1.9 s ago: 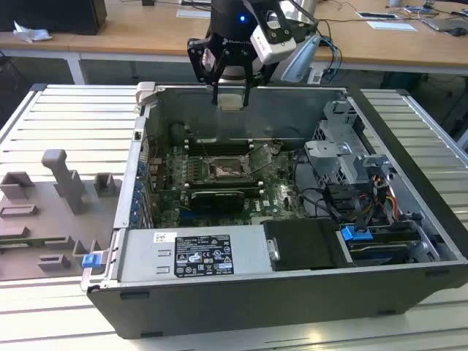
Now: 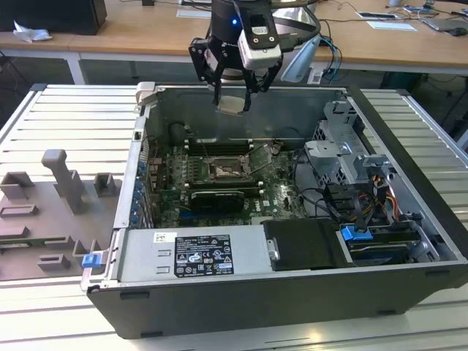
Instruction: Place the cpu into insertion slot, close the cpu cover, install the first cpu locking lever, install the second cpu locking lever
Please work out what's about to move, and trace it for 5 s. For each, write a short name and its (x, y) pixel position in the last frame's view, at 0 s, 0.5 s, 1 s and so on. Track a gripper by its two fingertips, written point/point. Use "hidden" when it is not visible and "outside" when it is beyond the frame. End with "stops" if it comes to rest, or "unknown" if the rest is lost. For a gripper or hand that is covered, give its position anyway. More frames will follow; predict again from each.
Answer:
gripper: (245, 111)/(220, 107) (245, 113)/(221, 107) (245, 114)/(221, 108) (246, 115)/(222, 108) (246, 116)/(222, 108) (246, 116)/(223, 109) (246, 117)/(223, 109) (246, 118)/(224, 110) (246, 120)/(224, 111) stops

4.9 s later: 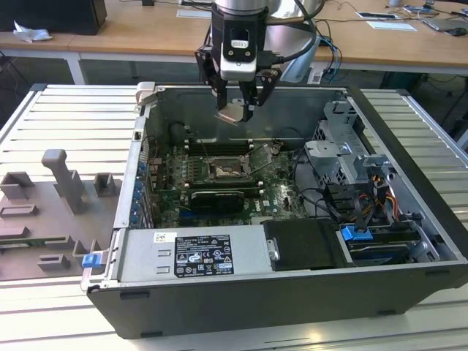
silver CPU chip: (233, 114) (234, 115) (234, 116) (235, 117) (234, 119) (234, 121) (234, 122) (234, 123) (234, 125) (233, 126) (234, 130)
gripper: (246, 122)/(224, 113) (246, 123)/(226, 113) (246, 125)/(227, 113) (246, 126)/(228, 114) (245, 129)/(228, 117) (245, 131)/(228, 118) (245, 132)/(228, 119) (245, 133)/(229, 120) (244, 135)/(231, 121) stops

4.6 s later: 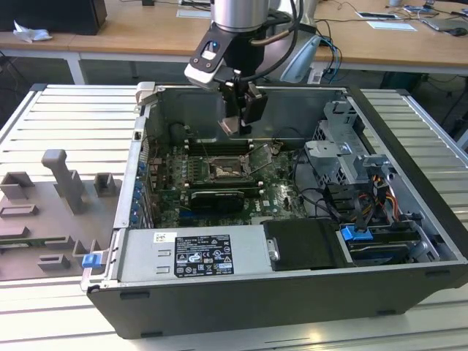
silver CPU chip: (233, 127) (234, 130) (234, 134) (234, 138) (235, 142) (235, 145) (234, 148) (233, 150) (233, 154) (232, 157) (231, 160)
gripper: (243, 137)/(232, 122) (243, 138)/(234, 123) (242, 144)/(233, 129) (241, 148)/(235, 133) (240, 153)/(235, 137) (239, 158)/(234, 142) (238, 161)/(235, 145) (238, 163)/(236, 147) (237, 166)/(235, 151) (236, 169)/(233, 154) (233, 171)/(230, 156)

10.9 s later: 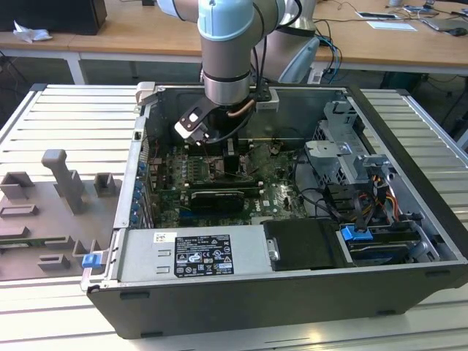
gripper: (231, 180)/(229, 162) (231, 179)/(229, 161) (231, 176)/(230, 161) (231, 171)/(230, 165) (230, 168)/(230, 167) (231, 167)/(231, 167) (233, 167)/(233, 167) (233, 164)/(233, 163) (234, 159)/(234, 158) (236, 159)/(236, 159) (241, 159)/(241, 159)

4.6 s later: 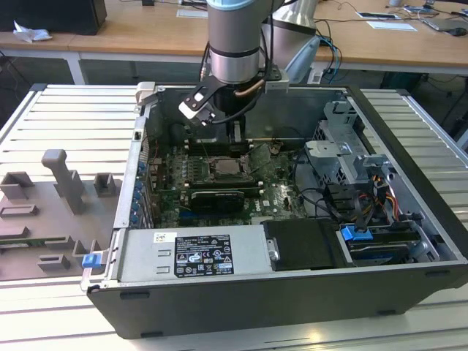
gripper: (236, 159)/(236, 159) (242, 159)/(242, 159) (246, 159)/(246, 159) (246, 158)/(246, 158) (254, 157)/(254, 157) (255, 154)/(255, 154) (261, 154)/(261, 153) (266, 151)/(266, 151) (270, 151)/(270, 151) (272, 151)/(272, 151) (274, 151)/(274, 151)

